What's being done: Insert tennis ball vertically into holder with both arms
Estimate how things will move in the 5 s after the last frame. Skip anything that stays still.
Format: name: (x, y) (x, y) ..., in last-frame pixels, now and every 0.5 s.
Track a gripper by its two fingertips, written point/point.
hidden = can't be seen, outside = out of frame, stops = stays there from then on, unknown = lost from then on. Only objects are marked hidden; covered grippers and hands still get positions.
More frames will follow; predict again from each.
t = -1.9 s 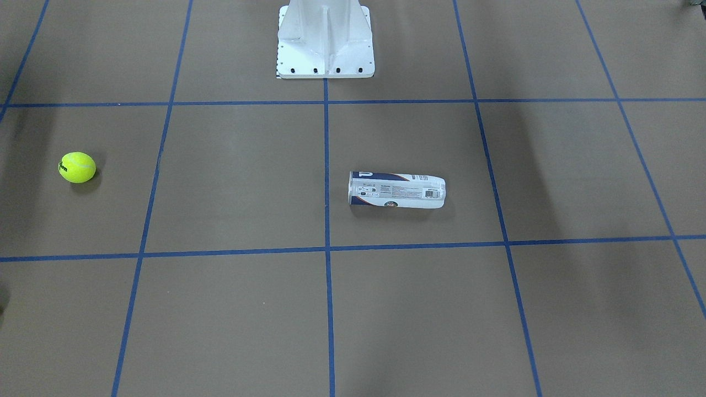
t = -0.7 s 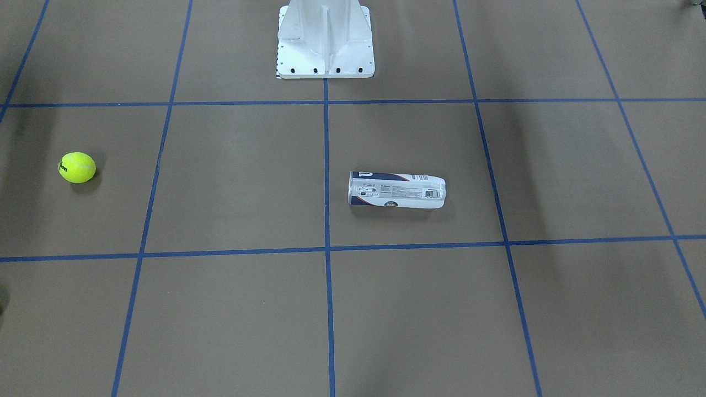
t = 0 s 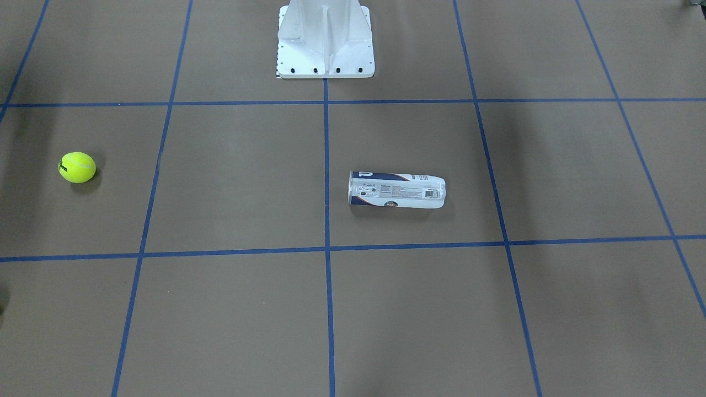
robot's left gripper: outside outside/(683, 173) (662, 229)/(617, 190) (538, 234)/(505, 193) (438, 216)/(421, 175) (390, 204)/(383, 169) (371, 191)/(368, 158) (363, 193)/(361, 161) (354, 201)/(351, 169) stops

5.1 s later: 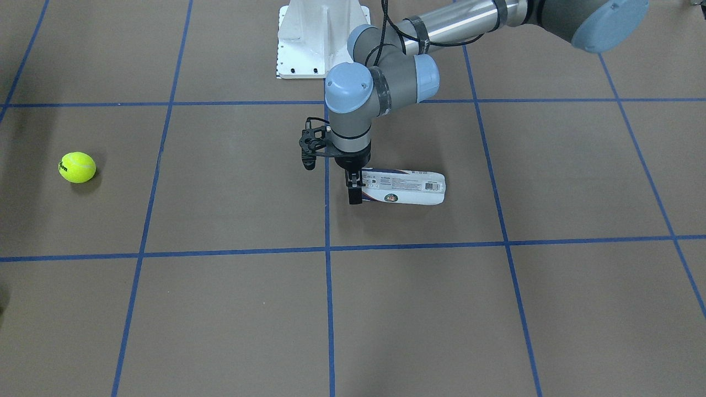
white and navy tennis ball can: (397, 186) (397, 186) (392, 183) (378, 174) (364, 165) (348, 165) (331, 172) (317, 178) stops
robot's left gripper: (356, 203)/(354, 172) (354, 204)/(353, 174) (353, 203)/(352, 177) (338, 191)/(338, 165) (320, 171)/(314, 145) (324, 152)/(310, 123) (316, 161)/(295, 128) (317, 176)/(296, 145) stops

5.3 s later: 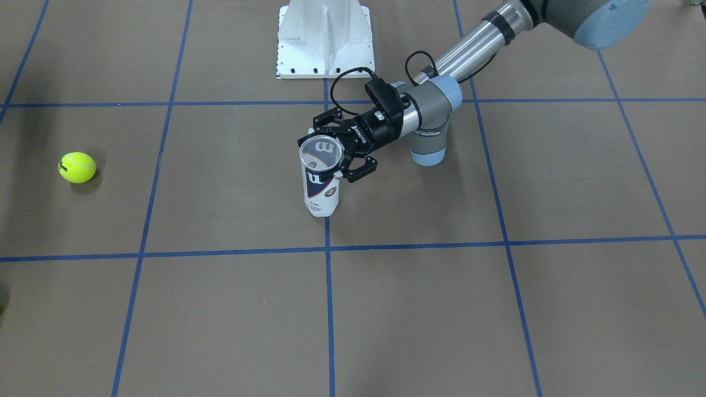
yellow Wilson tennis ball: (77, 168) (77, 168) (77, 168) (77, 168) (77, 168) (77, 168) (77, 168) (77, 168) (77, 168) (83, 167) (99, 167)
robot's right gripper: outside outside outside outside outside outside (53, 178)/(7, 179) (103, 168)/(61, 168) (104, 164)/(61, 164) (101, 166)/(60, 166) (120, 166)/(91, 168)

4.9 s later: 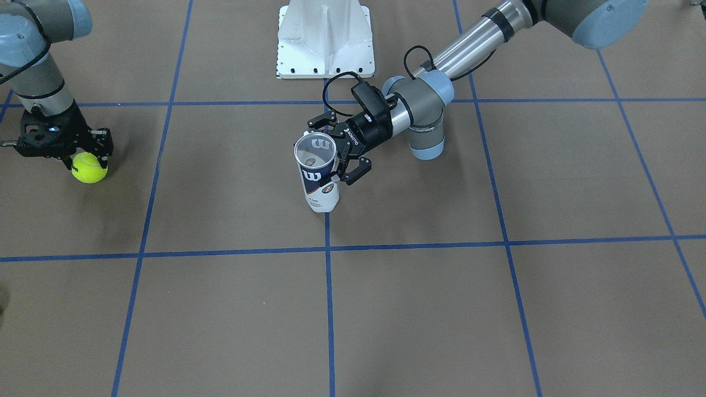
yellow Wilson tennis ball: (89, 167) (160, 167) (209, 142) (255, 114) (296, 115) (306, 120) (308, 121) (309, 121) (314, 144) (316, 150) (316, 150)
robot's right gripper: (114, 167)/(84, 168) (176, 166)/(149, 169) (246, 145)/(217, 146) (283, 111)/(251, 110) (317, 120)/(282, 115) (326, 127)/(292, 122) (327, 127)/(294, 122) (328, 127)/(293, 122) (333, 127)/(286, 120) (326, 130)/(277, 124) (238, 164)/(185, 166)

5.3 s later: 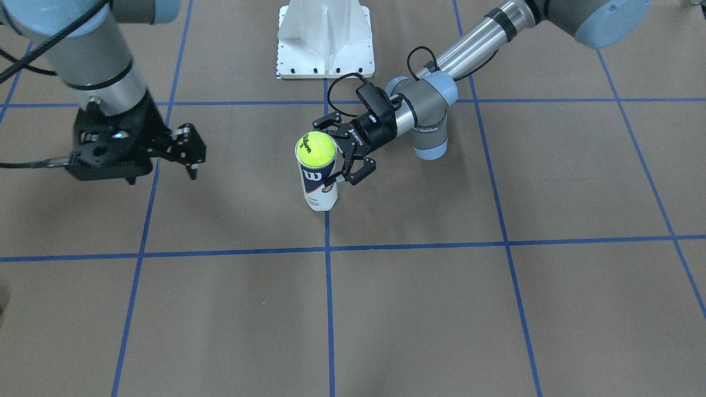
yellow tennis ball: hidden hidden hidden hidden hidden hidden (57, 253) (115, 215) (198, 161) (269, 119) (300, 113)
robot's right gripper: (150, 197)/(94, 204) (55, 270)/(1, 288) (7, 293)/outside outside outside outside (37, 271)/(1, 277) (174, 193)/(143, 193) (259, 135)/(227, 134) (298, 113)/(264, 110) (321, 115)/(288, 111)

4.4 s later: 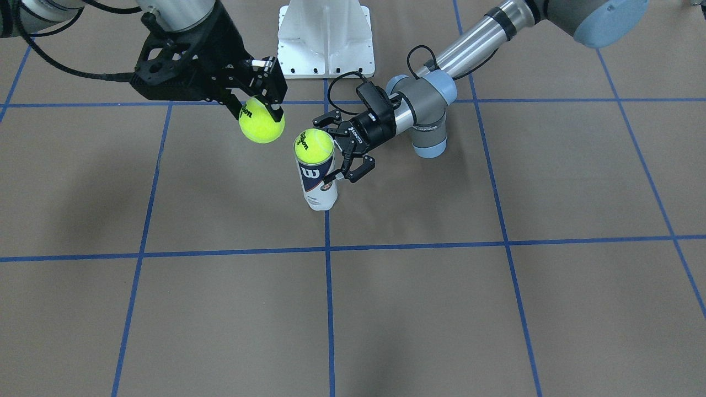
yellow tennis ball: (261, 120) (293, 115) (308, 118) (314, 126) (323, 134) (323, 137) (322, 140) (320, 142) (319, 144) (317, 146) (317, 156)
robot's right gripper: (291, 116)/(257, 114) (317, 112)/(283, 108) (327, 122)/(294, 118) (333, 127)/(300, 123) (342, 135)/(309, 132) (345, 146)/(312, 143) (342, 146)/(309, 143) (337, 141)/(303, 139) (339, 133)/(290, 131) (338, 136)/(289, 134) (326, 141)/(310, 141)

